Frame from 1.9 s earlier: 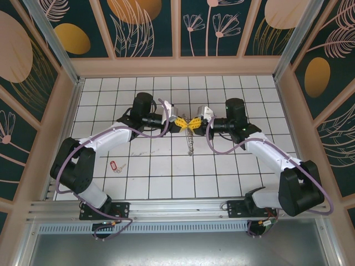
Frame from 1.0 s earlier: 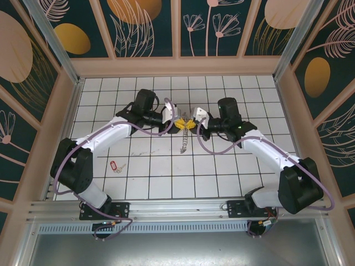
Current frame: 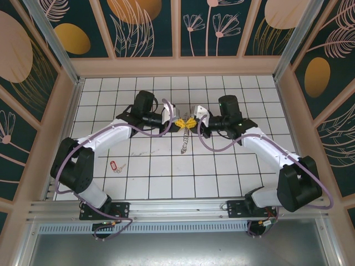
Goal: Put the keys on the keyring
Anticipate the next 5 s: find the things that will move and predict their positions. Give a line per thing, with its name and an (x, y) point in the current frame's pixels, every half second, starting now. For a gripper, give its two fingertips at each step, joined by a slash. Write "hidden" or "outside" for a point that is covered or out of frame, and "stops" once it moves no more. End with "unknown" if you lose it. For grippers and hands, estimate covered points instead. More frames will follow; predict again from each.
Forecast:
metal keyring plate with small rings: (185, 134) (186, 132) (186, 130) (184, 133) (182, 134) (182, 134) (184, 133) (186, 132) (187, 131) (182, 135) (177, 139)
robot's left gripper: (185, 126)/(185, 126) (186, 124)/(186, 124) (186, 122)/(186, 123) (186, 122)/(186, 126) (185, 122)/(185, 126) (184, 125)/(184, 125) (186, 124)/(186, 124) (187, 121)/(187, 121) (186, 122)/(186, 122) (183, 123)/(183, 123) (176, 130)/(176, 130)
robot's right gripper: (187, 126)/(187, 124) (188, 124)/(188, 122) (188, 122)/(188, 122) (188, 125)/(188, 125) (187, 125)/(187, 125) (187, 126)/(187, 126) (187, 126)/(188, 123) (189, 123)/(189, 120) (192, 124)/(192, 122) (193, 121)/(195, 117) (203, 109)/(207, 106)

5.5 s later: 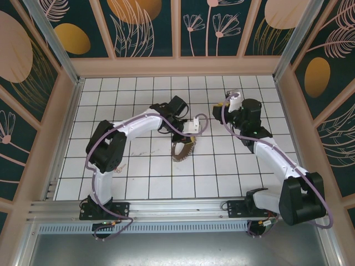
metal keyring plate with small rings: (184, 146) (187, 149) (189, 150) (190, 150) (190, 150) (190, 150) (191, 150) (189, 150) (189, 141) (187, 131) (181, 122)
key with black tag: hidden (204, 149) (205, 150) (206, 151) (206, 151) (206, 151) (207, 151) (206, 151) (201, 148) (197, 140) (191, 130)
robot's left gripper: (192, 141)/(192, 141) (199, 144)/(199, 144) (203, 145)/(203, 149) (183, 123)/(186, 127) (177, 125)/(181, 126) (182, 143)/(185, 143) (184, 147)/(186, 147) (184, 147)/(185, 147) (165, 118)/(178, 120) (160, 114)/(172, 116) (175, 120)/(178, 120)
robot's right gripper: (214, 106)/(218, 105) (223, 111)/(227, 111) (215, 128)/(218, 129) (205, 134)/(209, 135) (200, 132)/(205, 133) (198, 135)/(202, 135) (196, 136)/(199, 137) (196, 137)/(197, 137) (198, 128)/(198, 128) (197, 115)/(197, 115) (197, 112)/(197, 112)

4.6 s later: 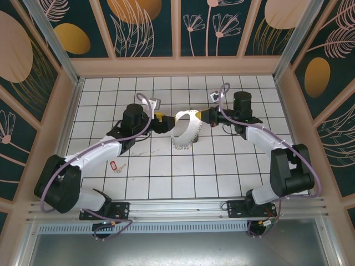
metal keyring plate with small rings: (186, 129) (180, 120) (173, 111) (146, 96) (123, 88) (120, 87) (120, 86) (125, 88) (141, 95) (163, 106) (173, 107)
key with red tag: (117, 167) (117, 167) (117, 167) (117, 167) (117, 167) hidden hidden hidden (184, 155) (205, 149) (210, 148)
key with black tag: (196, 139) (190, 127) (183, 116) (154, 108) hidden hidden hidden hidden (153, 104) (174, 117) (187, 121)
robot's left gripper: (164, 115)/(175, 118) (177, 121)/(178, 121) (173, 111)/(173, 111) (136, 93)/(136, 93) (116, 87)/(116, 87) (113, 85)/(113, 85) (114, 84)/(114, 84) (118, 85)/(118, 85) (130, 91)/(130, 91) (157, 101)/(157, 101) (164, 104)/(164, 104)
robot's right gripper: (197, 114)/(197, 114) (197, 111)/(197, 111) (200, 106)/(203, 104) (174, 125)/(177, 122) (129, 158)/(130, 153) (112, 166)/(112, 161) (112, 172)/(112, 168) (144, 158)/(145, 156) (183, 147)/(185, 146) (210, 139)/(213, 139) (209, 116)/(213, 114)

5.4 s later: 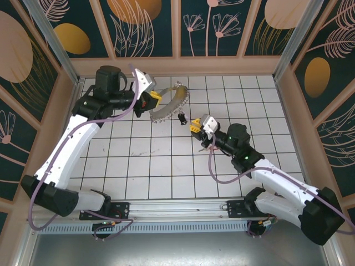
metal keyring plate with small rings: (169, 103) (175, 106) stops
robot's left gripper: (161, 98)/(161, 99) (171, 99)/(171, 99) stops
robot's right gripper: (190, 125)/(192, 122) (183, 126)/(185, 123) (181, 125)/(183, 123) (180, 123)/(182, 121) (180, 121)/(181, 119) stops

